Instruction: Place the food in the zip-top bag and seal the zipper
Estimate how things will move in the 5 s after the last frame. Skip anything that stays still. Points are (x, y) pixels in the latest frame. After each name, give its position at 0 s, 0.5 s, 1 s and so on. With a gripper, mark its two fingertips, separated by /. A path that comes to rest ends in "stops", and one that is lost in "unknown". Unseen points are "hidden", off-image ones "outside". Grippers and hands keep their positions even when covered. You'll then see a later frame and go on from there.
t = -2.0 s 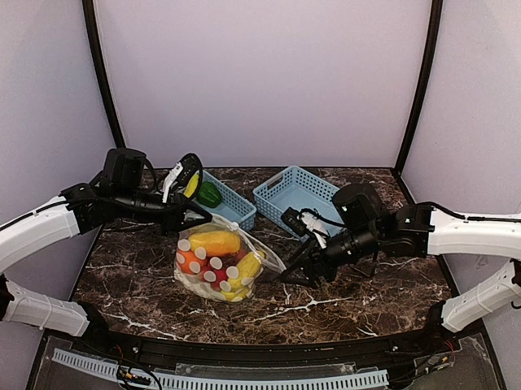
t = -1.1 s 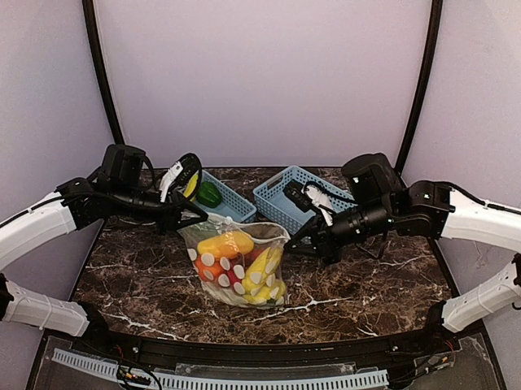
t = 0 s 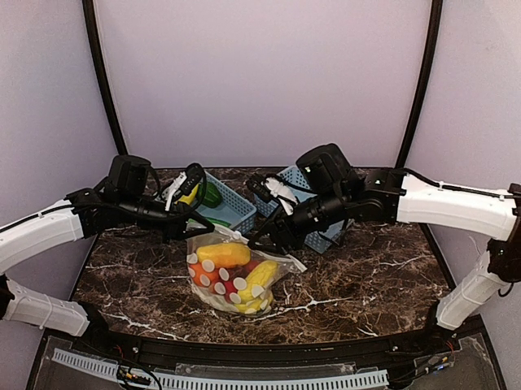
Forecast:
polka-dot zip-top bag of food: (235, 271) (237, 272) (240, 274) (240, 275) (241, 275) (243, 274) (247, 273) stops
robot's left gripper: (213, 228)/(213, 228) (211, 223)/(214, 232) (236, 216)/(237, 230) (241, 230)/(241, 238) (241, 235)/(240, 237) (240, 234)/(240, 236) (236, 230)/(235, 234) (227, 229)/(227, 235) stops
robot's right gripper: (250, 246)/(259, 233) (243, 244)/(243, 244) (245, 246)/(246, 246) (246, 247)/(246, 246) (247, 247)/(247, 247) (249, 246)/(249, 245) (252, 244)/(252, 244) (252, 247)/(254, 242) (239, 237)/(244, 226) (238, 235)/(243, 225) (237, 233)/(238, 229)

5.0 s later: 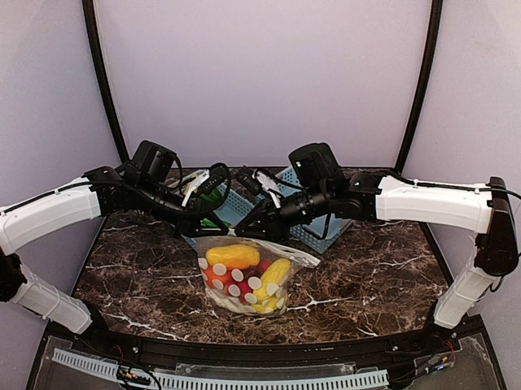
polka-dot zip-top bag of food: (249, 272) (249, 272) (256, 263) (260, 263) (258, 261) (244, 264) (246, 261) (245, 259) (247, 265) (251, 273) (253, 277)
robot's left gripper: (227, 231)/(227, 232) (227, 231)/(227, 231) (229, 225)/(229, 226) (231, 222)/(231, 222) (231, 221)/(231, 222) (215, 220)/(215, 221) (216, 218)/(216, 218) (214, 215)/(214, 216) (217, 221)/(219, 230) (249, 207)/(252, 237) (275, 236)/(276, 255)
robot's right gripper: (237, 233)/(239, 229) (237, 232)/(238, 231) (246, 228)/(247, 226) (257, 226)/(258, 224) (260, 227)/(261, 225) (283, 237)/(284, 236) (284, 236)/(285, 235) (286, 235)/(286, 234) (284, 248)/(285, 246) (283, 254)/(283, 252) (283, 253)/(284, 252)

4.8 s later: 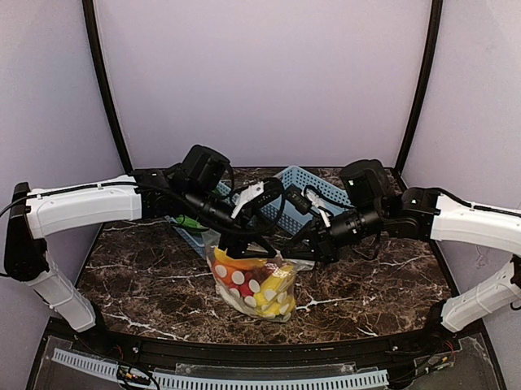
polka-dot zip-top bag of food: (253, 278) (254, 276) (254, 275) (250, 275) (245, 275) (242, 275) (241, 276) (240, 277) (240, 279) (242, 280) (245, 279)
robot's left gripper: (274, 234)/(274, 255) (278, 245)/(278, 249) (276, 246)/(276, 247) (274, 243)/(274, 244) (255, 239)/(255, 240) (255, 242)/(255, 243) (256, 243)/(256, 243) (255, 242)/(255, 243) (255, 244)/(255, 244) (259, 234)/(260, 250) (263, 236)/(263, 247)
robot's right gripper: (283, 253)/(283, 252) (288, 252)/(288, 250) (291, 251)/(292, 250) (292, 249)/(293, 248) (307, 255)/(310, 248) (294, 249)/(300, 238) (274, 236)/(279, 223) (269, 243)/(271, 235) (266, 245)/(266, 243) (267, 243)/(267, 242) (271, 242)/(271, 241)

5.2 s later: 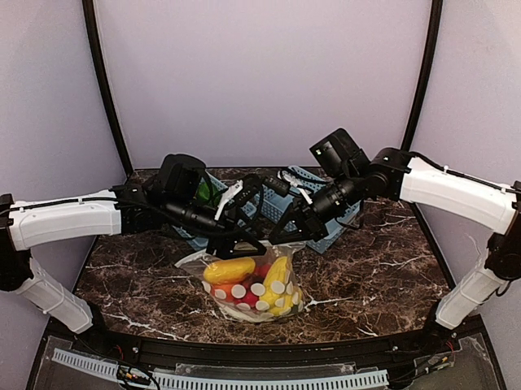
polka-dot zip-top bag of food: (246, 279) (246, 279) (244, 279) (235, 271) (230, 268) (228, 266) (224, 263) (219, 261) stops
robot's left gripper: (263, 237)/(265, 252) (266, 243)/(266, 249) (263, 244)/(263, 245) (248, 234)/(248, 235) (241, 232)/(241, 232) (240, 227)/(240, 227) (223, 217)/(223, 217) (220, 216)/(221, 217) (216, 209)/(229, 219) (186, 195)/(208, 202) (118, 186)/(143, 181)
robot's right gripper: (271, 241)/(271, 240) (270, 240)/(271, 239) (272, 239)/(272, 238) (284, 233)/(284, 232) (294, 239)/(297, 223) (306, 222)/(321, 205) (316, 212)/(337, 200) (327, 211)/(349, 203) (326, 208)/(349, 201) (337, 204)/(363, 200) (377, 196)/(404, 200)

